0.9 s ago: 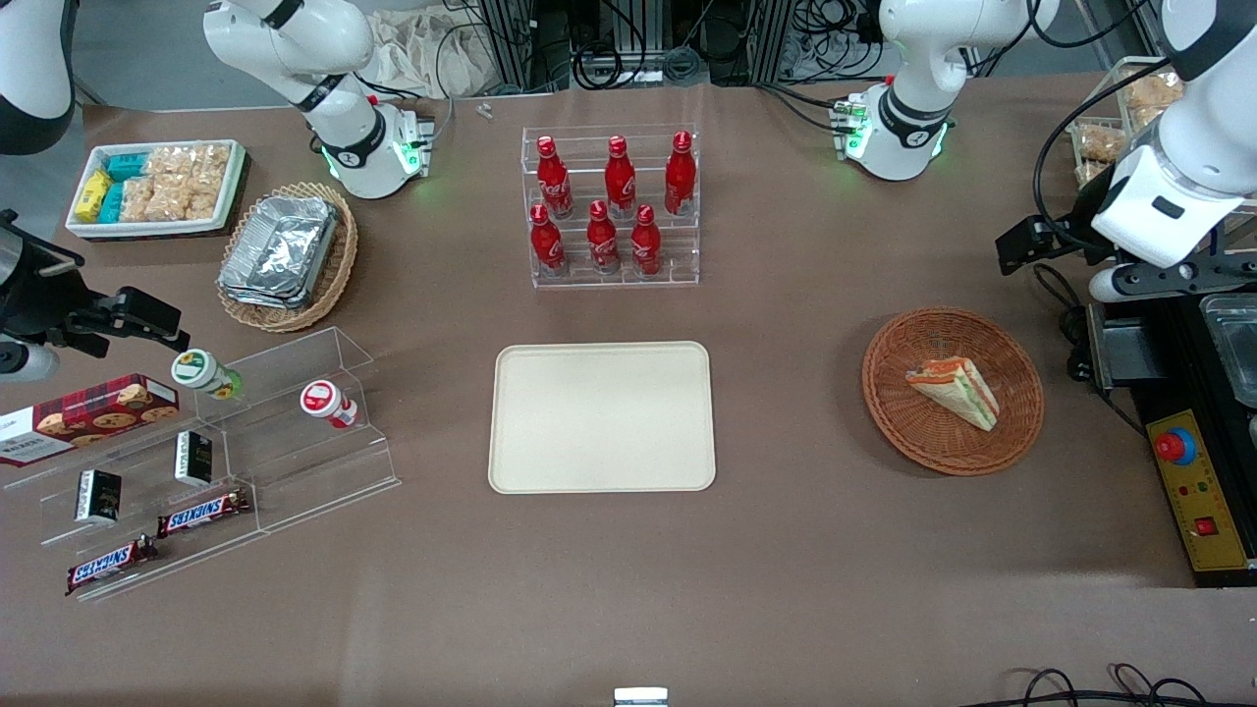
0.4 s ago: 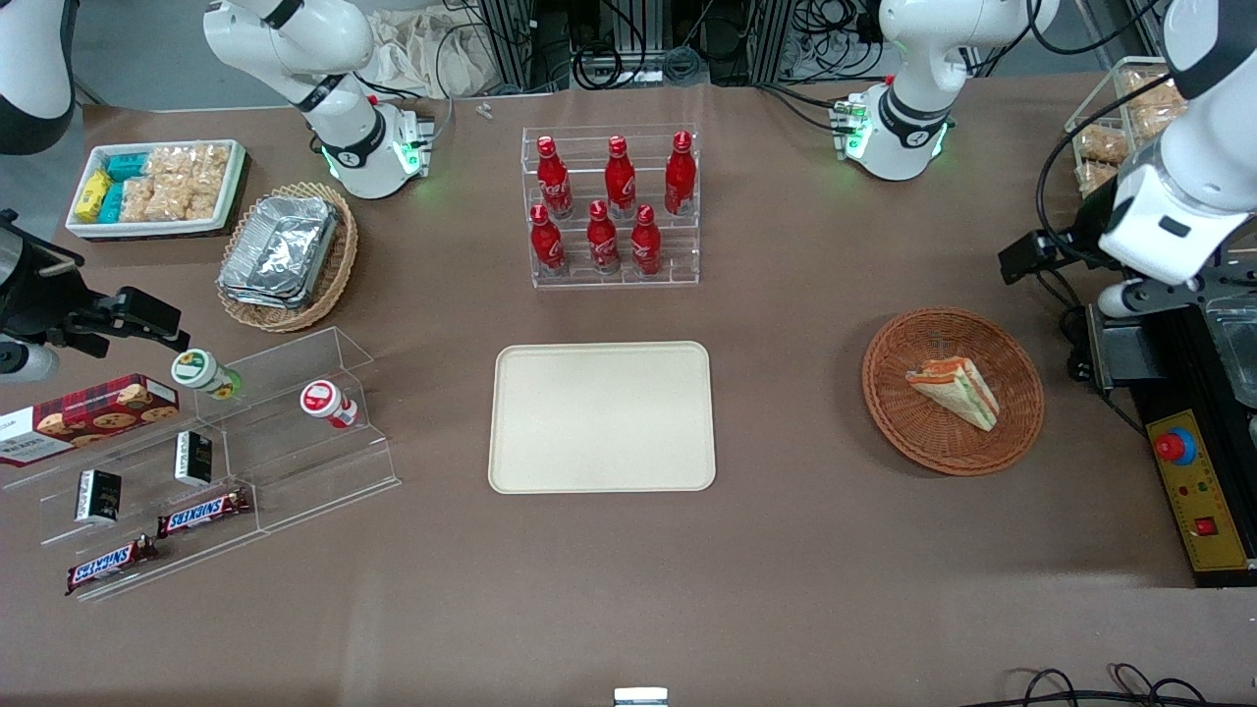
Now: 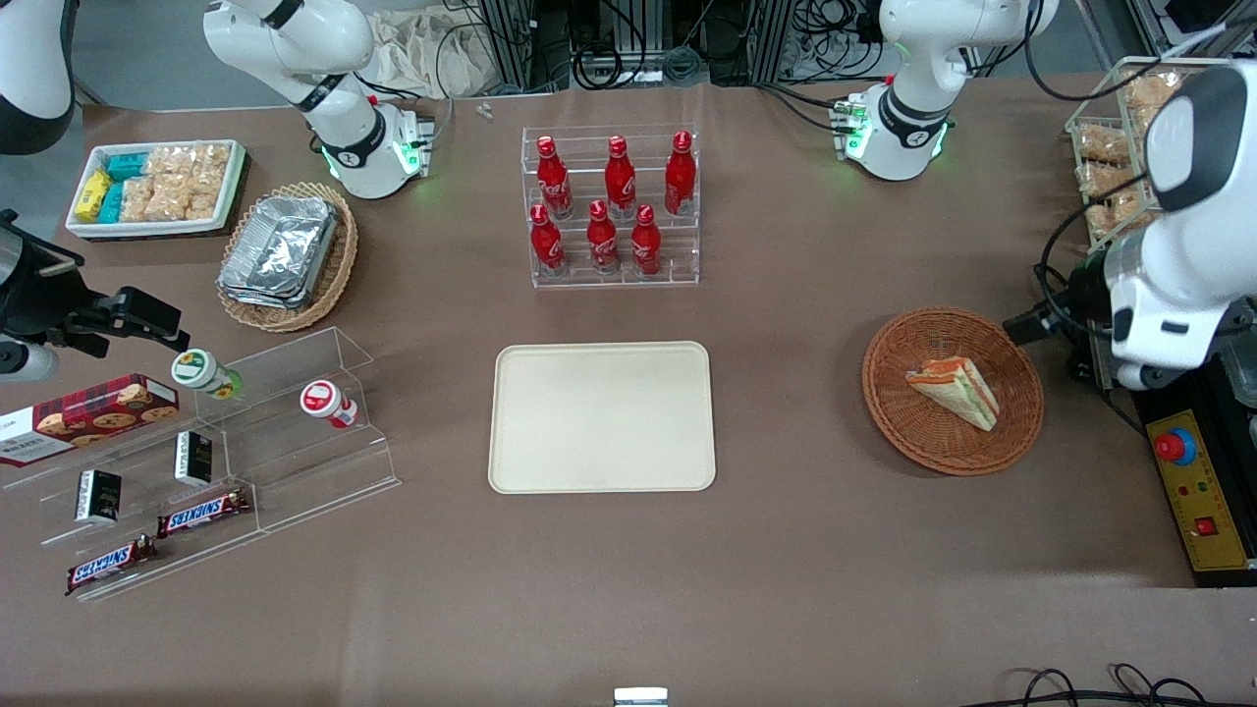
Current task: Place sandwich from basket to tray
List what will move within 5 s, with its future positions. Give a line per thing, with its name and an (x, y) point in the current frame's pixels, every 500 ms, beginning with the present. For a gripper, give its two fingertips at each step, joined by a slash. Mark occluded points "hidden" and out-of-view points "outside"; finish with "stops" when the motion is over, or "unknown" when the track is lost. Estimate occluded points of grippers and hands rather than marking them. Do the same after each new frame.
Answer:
triangular sandwich: (955, 389) (955, 389) (955, 389) (958, 387) (986, 370) (1012, 327) (871, 363) (730, 399) (678, 412) stops
gripper: (1012, 332)/(1068, 293) (986, 393)/(1020, 346) (956, 396)/(982, 351) (942, 398)/(962, 362) (972, 372)/(984, 357) (1006, 307)/(1019, 301) (831, 311)/(845, 310) (694, 348)/(706, 348) (668, 387)/(679, 387) (661, 399)/(696, 397) (670, 401)/(728, 393)

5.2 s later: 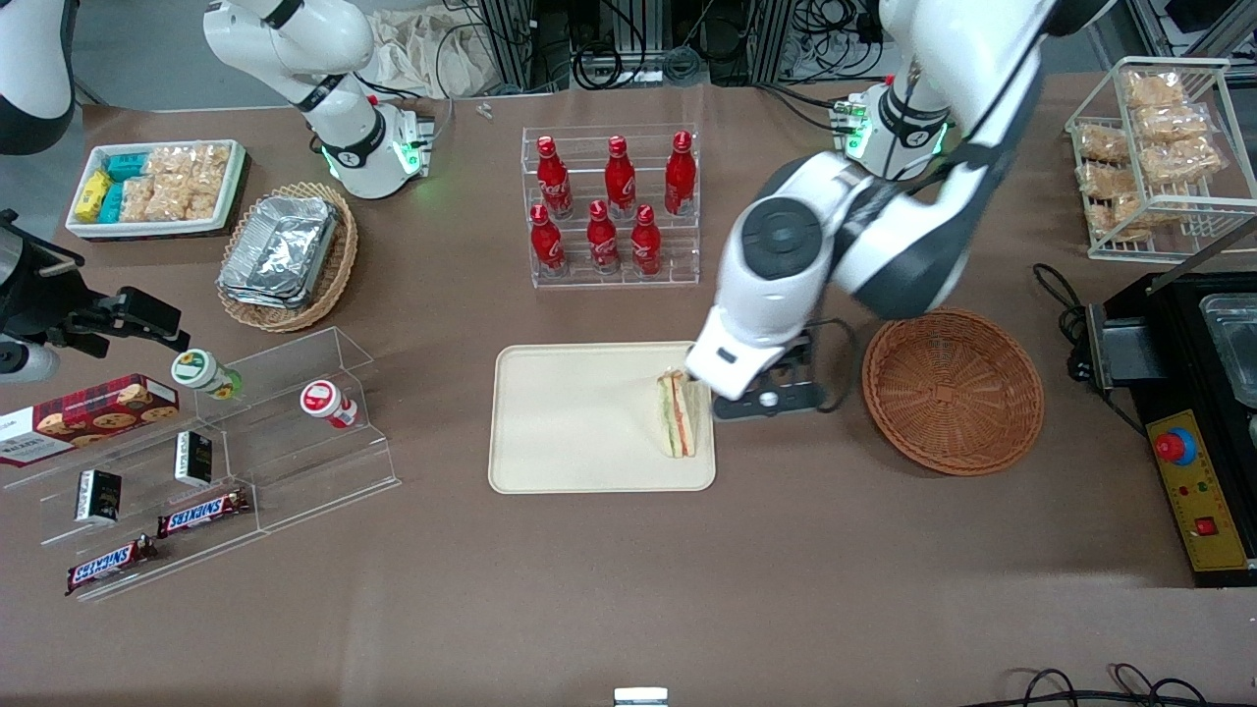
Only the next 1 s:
gripper: (709, 384)/(774, 375) (870, 334)/(942, 331) (1032, 246)/(1111, 237)

